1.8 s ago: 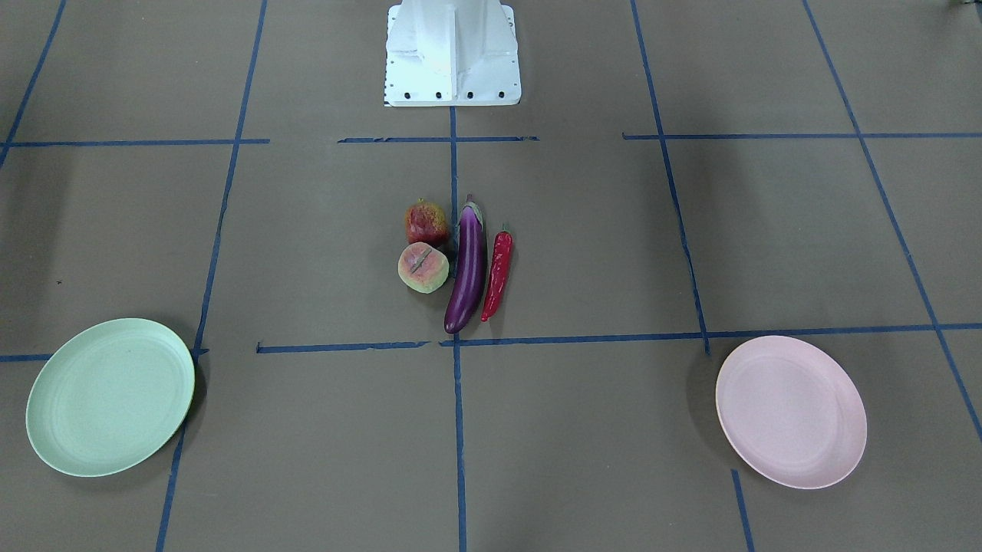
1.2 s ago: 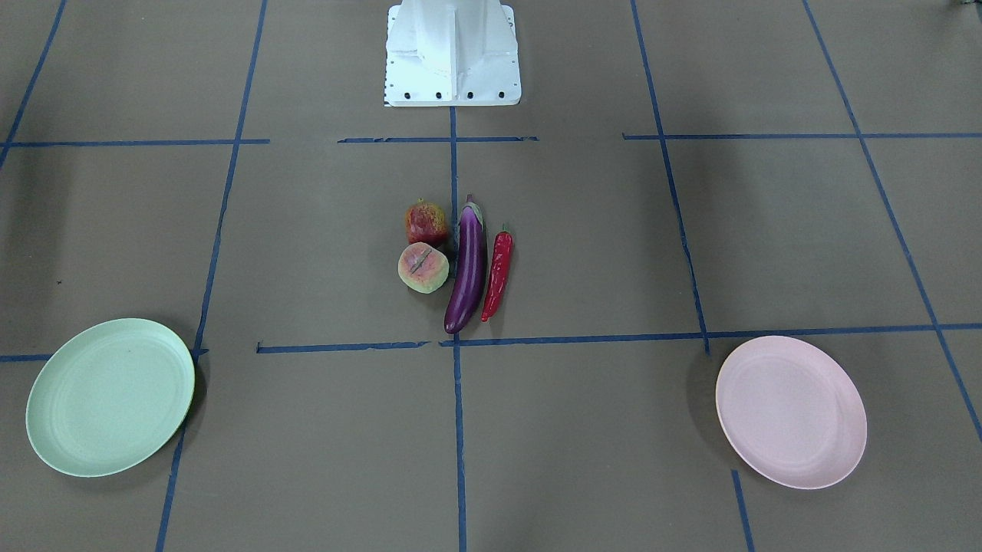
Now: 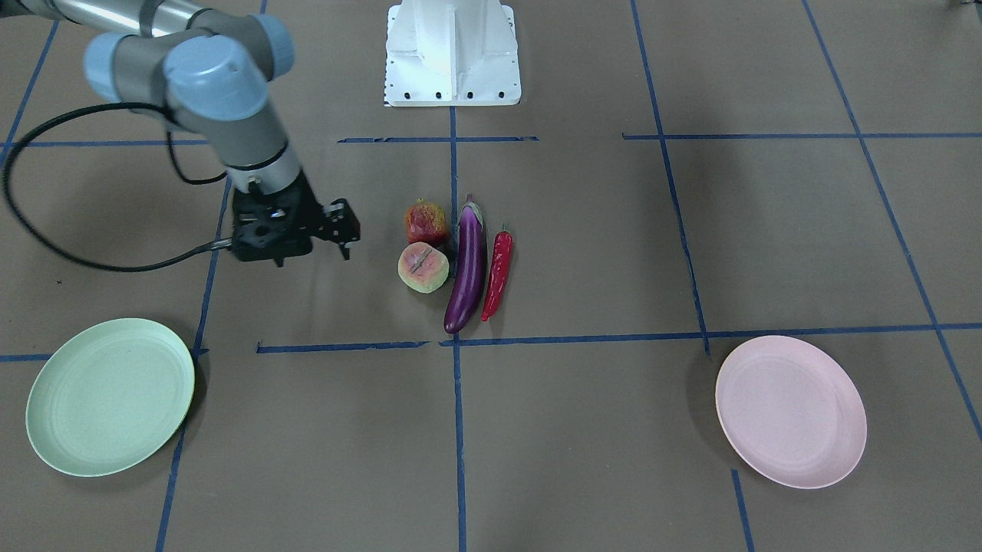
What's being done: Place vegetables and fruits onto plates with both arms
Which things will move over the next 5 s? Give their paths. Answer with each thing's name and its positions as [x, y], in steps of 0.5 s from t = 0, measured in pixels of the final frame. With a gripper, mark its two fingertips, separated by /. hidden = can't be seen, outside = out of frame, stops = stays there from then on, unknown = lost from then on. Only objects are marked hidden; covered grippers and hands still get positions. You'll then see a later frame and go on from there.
red pomegranate: [427, 224] [427, 224] [427, 224] [425, 224] [322, 272] [218, 321] [136, 359] [119, 365] [103, 371] stops
robot's right gripper: [344, 257]/[284, 264] [440, 234]/[385, 236] [452, 231]/[398, 232] [448, 227]/[400, 227] [428, 217]/[384, 218] [289, 286]/[235, 293] [145, 362]/[89, 374] [114, 374]/[59, 385] [159, 367]/[89, 383] [335, 336]/[271, 344] [449, 283]/[391, 285]

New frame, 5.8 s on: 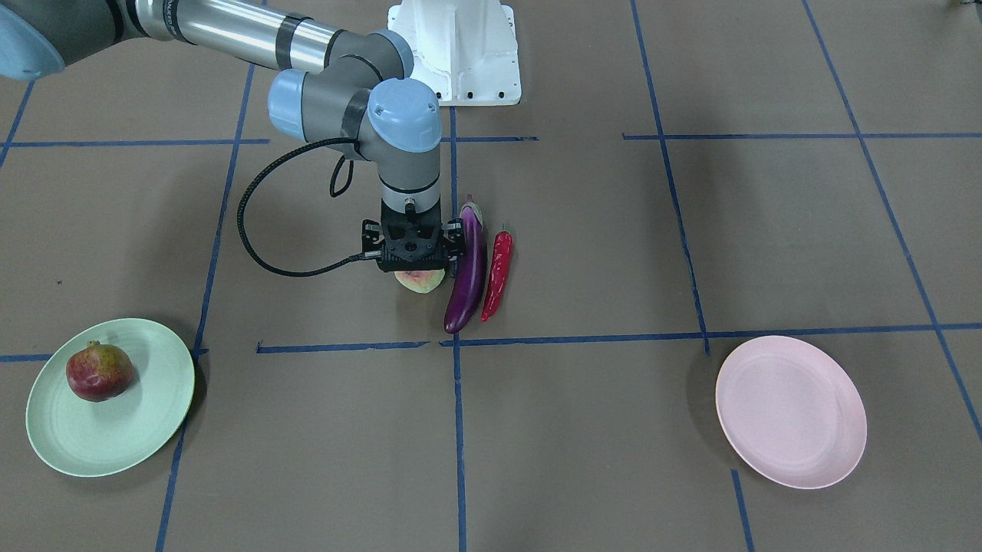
pale pink peach: [420, 268] [404, 286] [387, 304] [292, 340] [129, 392] [128, 396] [141, 396] stops
robot's left gripper: outside outside outside outside outside outside outside outside outside/[943, 244] [777, 274]/[718, 258] [598, 248]/[542, 240]
robot's right gripper: [443, 269]/[389, 270] [449, 260]/[395, 261] [436, 274]/[390, 275] [315, 341]/[259, 348] [146, 377]/[84, 391] [145, 378]/[79, 394] [119, 384]/[44, 401] outside outside outside outside

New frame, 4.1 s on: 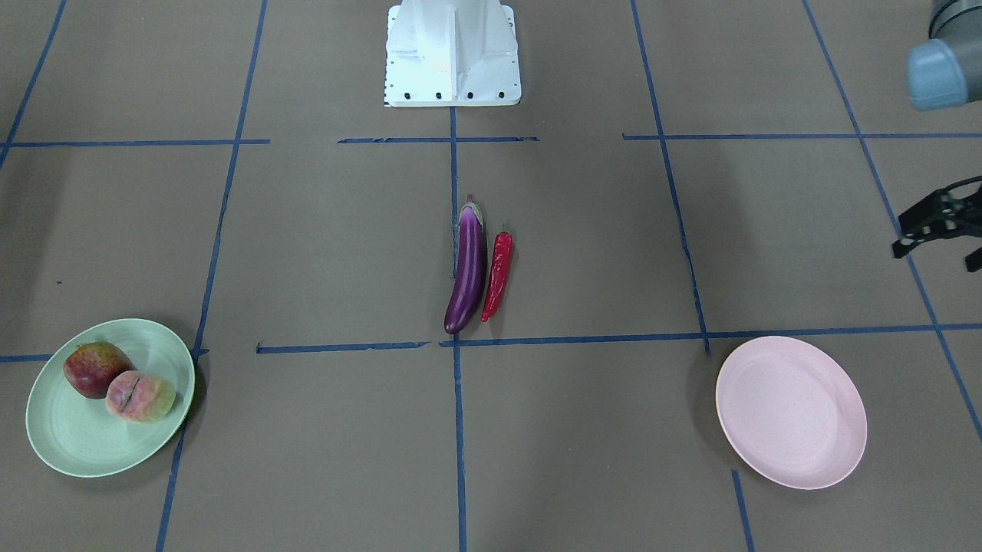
purple eggplant: [466, 268] [466, 268] [466, 268] [466, 268] [477, 274] [541, 305] [605, 337] [673, 366] [743, 393] [795, 414] [788, 414]
robot's left gripper: [967, 265]/[899, 253] [735, 271]/[677, 256] [567, 244]/[511, 238] [488, 246]/[439, 247] [486, 251]/[446, 254] [478, 260]/[459, 261] [581, 306]/[559, 309] [725, 363]/[705, 365] [775, 392]/[752, 394] [781, 373]/[722, 374] [674, 339]/[616, 342]

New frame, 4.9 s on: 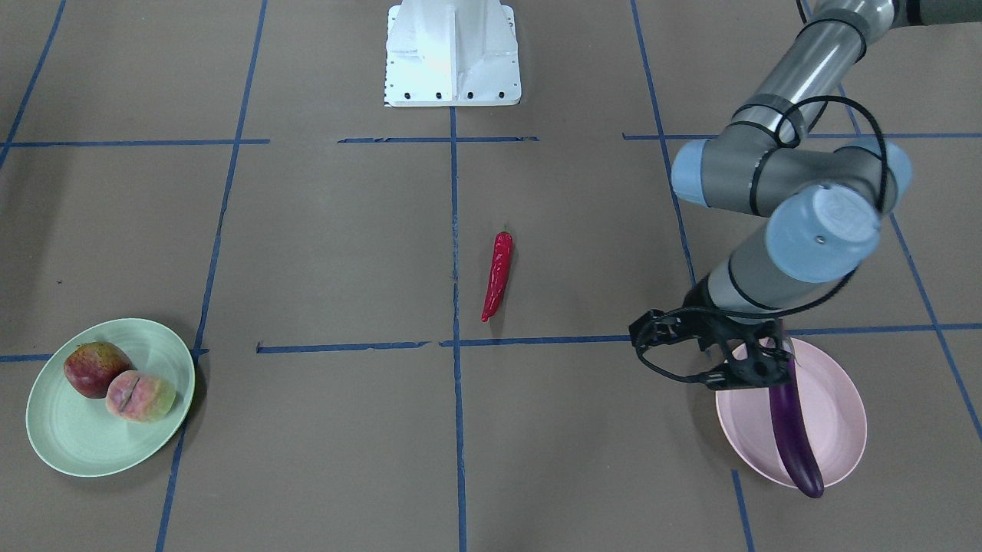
red chili pepper: [499, 273] [499, 273] [499, 273] [517, 285] [553, 309] [676, 372] [769, 403] [840, 420] [851, 423] stops
robot's left gripper: [698, 347]/[640, 349] [555, 294]/[501, 296] [519, 261]/[468, 260] [509, 257]/[476, 256] [531, 274]/[515, 274] [669, 337]/[650, 339] [824, 389]/[803, 389] [857, 391]/[805, 389] [891, 371]/[824, 364] outside/[958, 291] outside

